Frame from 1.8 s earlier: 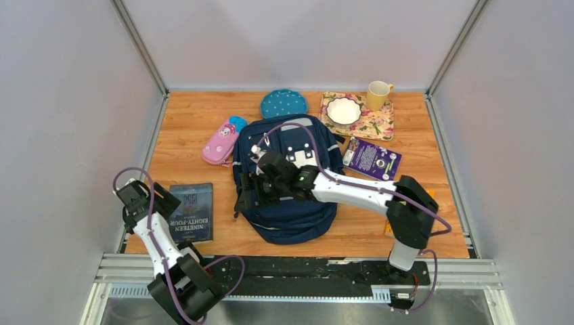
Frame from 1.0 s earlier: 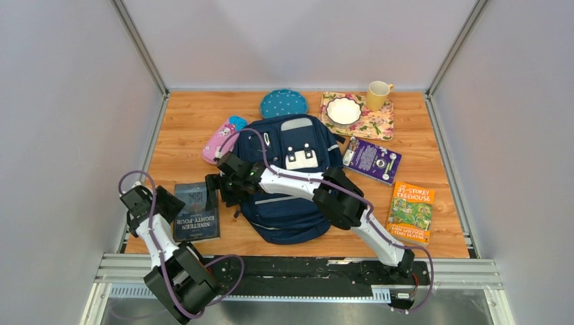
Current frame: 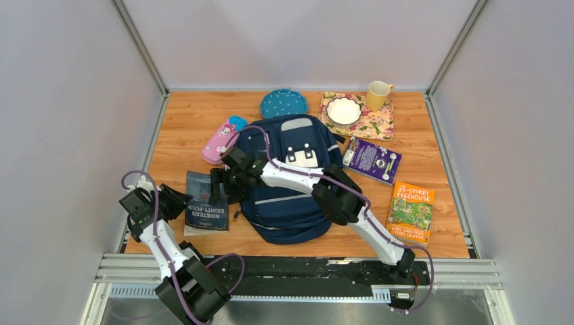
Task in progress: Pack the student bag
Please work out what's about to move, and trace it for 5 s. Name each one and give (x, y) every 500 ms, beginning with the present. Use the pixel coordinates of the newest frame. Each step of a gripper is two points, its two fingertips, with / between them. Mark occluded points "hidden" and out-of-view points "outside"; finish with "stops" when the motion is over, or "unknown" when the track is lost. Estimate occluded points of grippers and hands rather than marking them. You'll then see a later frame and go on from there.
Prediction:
dark blue Nineteen Eighty-Four book: (207, 201) (207, 201) (201, 175) (233, 165) (248, 175) (254, 185) (256, 188) (258, 188) (273, 184) (278, 185) (278, 187)
robot's left gripper: (189, 201)/(192, 197) (190, 198)/(190, 198) (184, 171)/(184, 171) (214, 160)/(214, 160) (239, 165)/(239, 165) (242, 176)/(242, 176) (236, 188)/(243, 182) (232, 166)/(240, 164) (237, 158)/(241, 160) (243, 161)/(248, 166) (259, 169)/(265, 174)
robot's right gripper: (212, 202)/(230, 202) (212, 200)/(230, 200) (243, 165)/(260, 166) (273, 179)/(289, 182) (264, 177)/(279, 182) (260, 180)/(270, 186) (265, 186)/(267, 187) (269, 178)/(270, 178) (281, 179)/(282, 179) (291, 174)/(293, 174) (284, 179)/(285, 179)

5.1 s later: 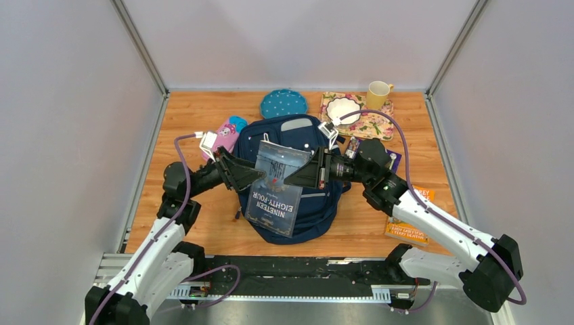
dark blue Nineteen Eighty-Four book: (278, 188) (279, 197) (280, 199) (280, 194) (275, 182) (270, 170) (272, 169) (275, 169) (282, 173) (340, 171) (363, 174)
robot's left gripper: (261, 166)/(265, 172) (264, 169)/(262, 180) (269, 177)/(263, 190) (273, 186)/(272, 188) (262, 171)/(263, 171) (260, 165)/(260, 165) (267, 167)/(267, 165) (266, 165)/(266, 164) (272, 172)/(272, 168) (269, 174)/(284, 178) (285, 208)/(297, 225)
robot's right gripper: (284, 180)/(285, 179) (287, 190)/(286, 188) (292, 195)/(291, 193) (290, 183)/(290, 181) (317, 171)/(329, 171) (305, 189)/(311, 197) (291, 180)/(293, 187) (289, 179)/(290, 183) (296, 182)/(297, 183) (349, 184)/(352, 185) (367, 192)/(370, 194)

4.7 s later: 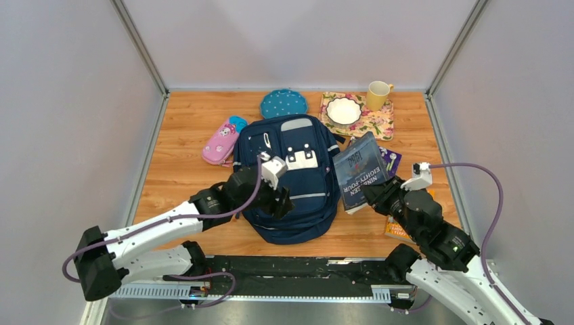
dark blue Nineteen Eighty-Four book: (362, 171) (363, 177) (364, 181) (363, 182) (362, 183) (362, 183) (382, 183) (380, 187) stops
robot's left gripper: (280, 193)/(294, 205) (290, 215)/(300, 232) (299, 219)/(306, 232) (302, 220)/(308, 230) (308, 224)/(311, 229) (309, 225)/(309, 225) (311, 211)/(311, 211) (313, 230)/(313, 230) (315, 230)/(315, 230) (315, 230)/(315, 231) (313, 220)/(313, 220)
robot's right gripper: (362, 187)/(365, 188) (366, 193)/(369, 195) (364, 194)/(367, 196) (363, 195)/(366, 196) (362, 196)/(365, 197) (362, 196)/(366, 197) (381, 197)/(385, 198) (377, 203)/(381, 205) stops

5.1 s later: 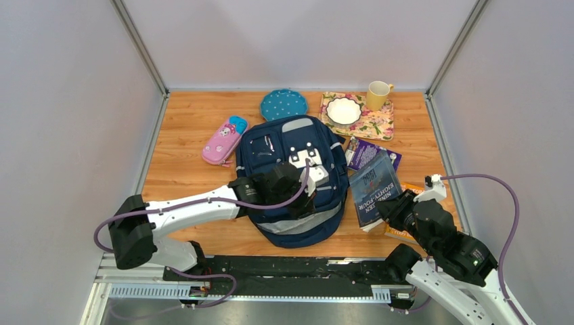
dark blue Nineteen Eighty-Four book: (378, 190) (355, 193) (332, 197) (317, 199) (317, 199) (317, 199) (313, 193) (308, 185) (303, 177) (301, 175) (298, 172)
robot's left gripper: (314, 209)/(314, 209) (312, 184)/(312, 184) (316, 176)/(316, 176) (314, 201)/(320, 210) (317, 206)/(324, 216) (316, 205)/(316, 205) (319, 162)/(319, 162) (317, 169)/(317, 169) stops
robot's right gripper: (377, 203)/(380, 205) (365, 210)/(368, 212) (334, 213)/(336, 215) (325, 209)/(327, 211) (326, 209)/(327, 211) (326, 209)/(328, 211) (329, 202)/(330, 204) (317, 193)/(318, 195) (307, 174)/(307, 176) (318, 175)/(319, 177) (297, 163)/(298, 165)

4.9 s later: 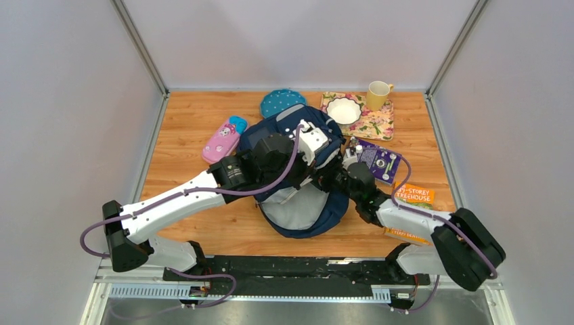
navy blue backpack: (293, 171) (288, 172) (282, 173) (278, 174) stops
robot's left gripper: (316, 170)/(316, 170) (316, 176)/(316, 176) (302, 177)/(302, 177) (302, 178)/(302, 178) (299, 189)/(299, 189) (301, 189)/(301, 189) (303, 181)/(303, 181) (304, 182)/(304, 182) (306, 184)/(306, 184) (304, 186)/(304, 186) (300, 192)/(304, 195)
robot's right gripper: (300, 167)/(301, 170) (293, 159)/(294, 162) (278, 161)/(283, 168) (289, 178)/(301, 188) (314, 193)/(324, 201) (317, 202)/(318, 203) (303, 201)/(303, 201) (304, 203)/(304, 203) (294, 185)/(295, 186) (293, 181)/(298, 184) (325, 190)/(337, 195)

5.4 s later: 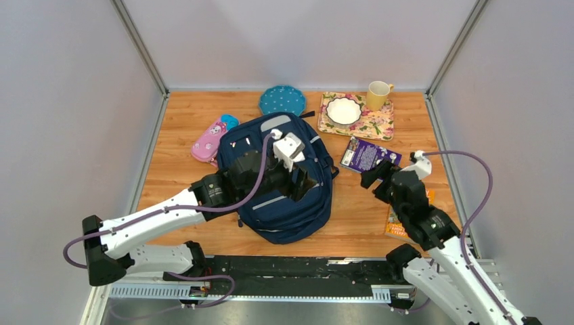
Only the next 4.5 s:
purple book: (371, 160) (371, 160) (371, 159) (368, 158) (366, 156) (363, 156) (361, 158) (358, 159) stops
robot's left gripper: (300, 167)/(316, 182) (338, 148)/(353, 161) (337, 150)/(351, 159) (342, 154)/(355, 161) (340, 153)/(347, 156) (340, 152)/(344, 154) (334, 150)/(347, 156) (310, 162)/(325, 165) (332, 183)/(346, 182) (342, 176)/(355, 171)
robot's right gripper: (363, 173)/(383, 184) (392, 157)/(406, 176) (389, 152)/(401, 167) (385, 154)/(394, 166) (387, 156)/(389, 159) (386, 158)/(387, 159) (388, 154)/(388, 154) (378, 167)/(378, 168) (373, 173)/(373, 174) (370, 175)/(370, 175)

